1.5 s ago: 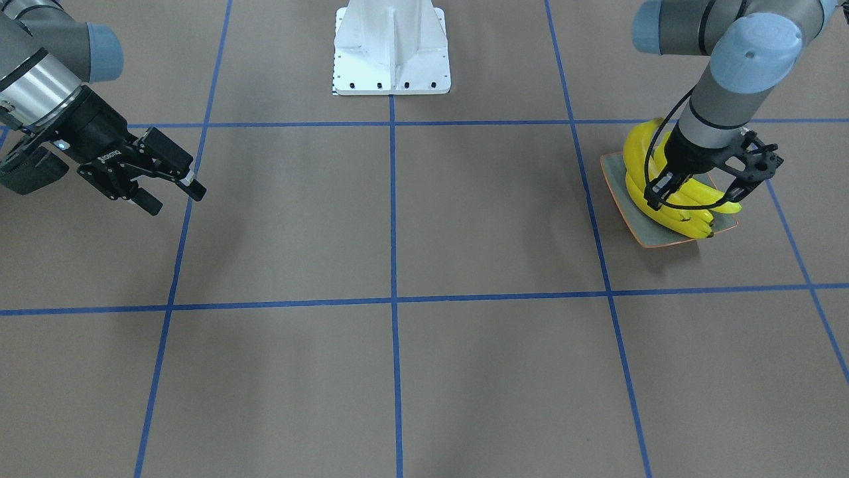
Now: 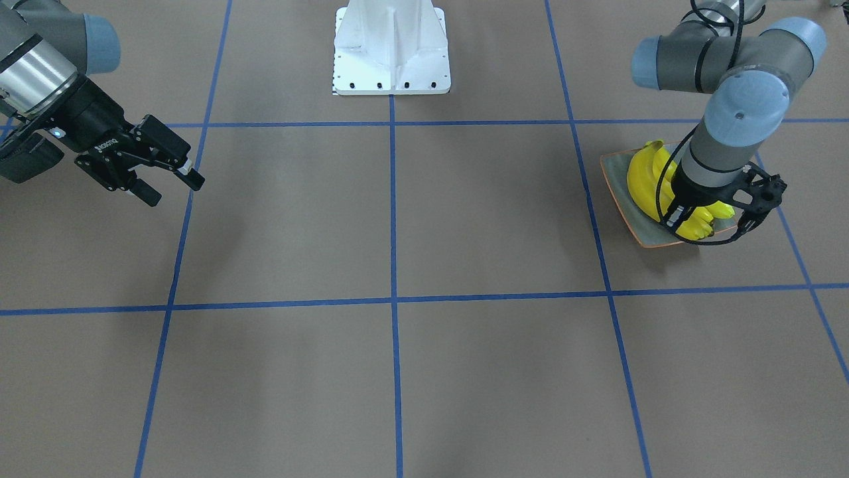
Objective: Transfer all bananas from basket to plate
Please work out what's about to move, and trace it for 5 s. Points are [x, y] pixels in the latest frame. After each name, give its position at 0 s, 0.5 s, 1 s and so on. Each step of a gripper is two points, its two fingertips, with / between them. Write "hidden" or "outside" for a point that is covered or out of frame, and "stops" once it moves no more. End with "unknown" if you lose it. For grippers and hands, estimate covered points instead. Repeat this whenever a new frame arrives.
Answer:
robot's left gripper: [680, 213]/[667, 229] [685, 214]/[668, 236] [692, 206]/[664, 240] [710, 207]/[677, 238] [770, 196]/[727, 214] outside/[801, 181] outside outside outside outside outside
robot's right gripper: [199, 188]/[160, 202] [200, 186]/[161, 201] [201, 185]/[161, 200] [162, 195]/[123, 207] [49, 218]/[8, 223] outside outside outside outside outside outside

